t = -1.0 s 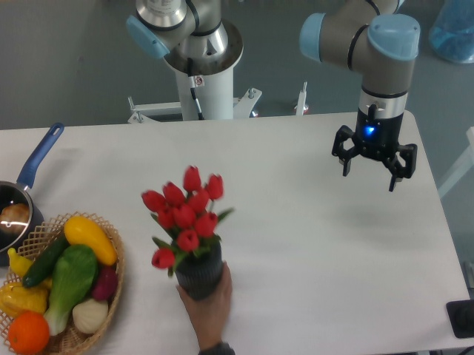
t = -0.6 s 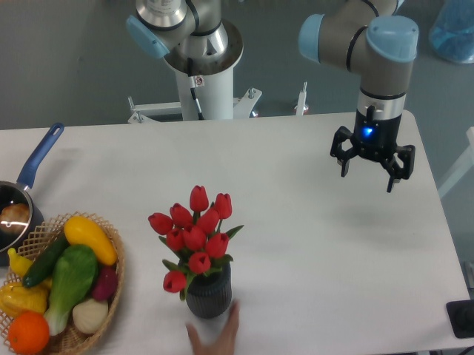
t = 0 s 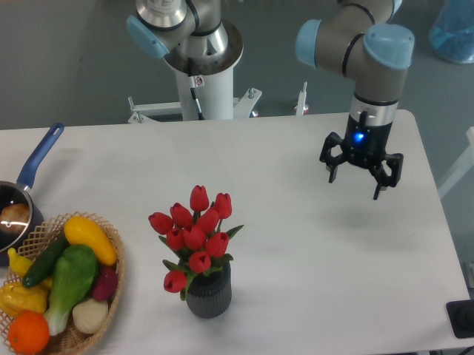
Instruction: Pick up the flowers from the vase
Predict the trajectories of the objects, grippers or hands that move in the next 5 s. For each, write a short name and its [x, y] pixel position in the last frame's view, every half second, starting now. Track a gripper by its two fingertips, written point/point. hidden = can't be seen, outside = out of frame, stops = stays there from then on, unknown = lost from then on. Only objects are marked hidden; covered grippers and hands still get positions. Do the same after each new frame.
red tulip bouquet: [195, 240] [195, 240] [195, 240] [195, 240] [195, 240] [195, 240] [195, 240] [194, 241] [195, 242] [199, 243] [211, 233]
dark gray ribbed vase: [208, 286] [208, 286] [208, 286] [208, 286] [208, 286] [208, 286] [208, 286] [208, 286] [204, 282] [198, 275] [195, 271]
gripper: [375, 197]/[334, 182] [355, 208]/[315, 190] [352, 214]/[312, 196] [262, 244]/[230, 215] [246, 240]/[213, 210] [233, 239]/[200, 205] [226, 246]/[194, 210] [215, 250]/[189, 219] [200, 237]/[200, 237] [202, 232]/[202, 232] [210, 222]/[210, 222]

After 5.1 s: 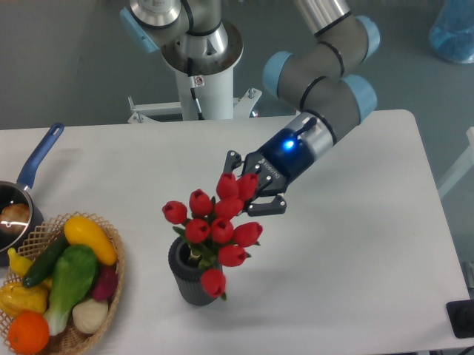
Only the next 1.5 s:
red tulip bouquet: [215, 230] [239, 207] [269, 188] [298, 172]
gripper: [213, 219]/[213, 219] [231, 197]/[231, 197] [261, 177]/[261, 177] [292, 162]/[292, 162]

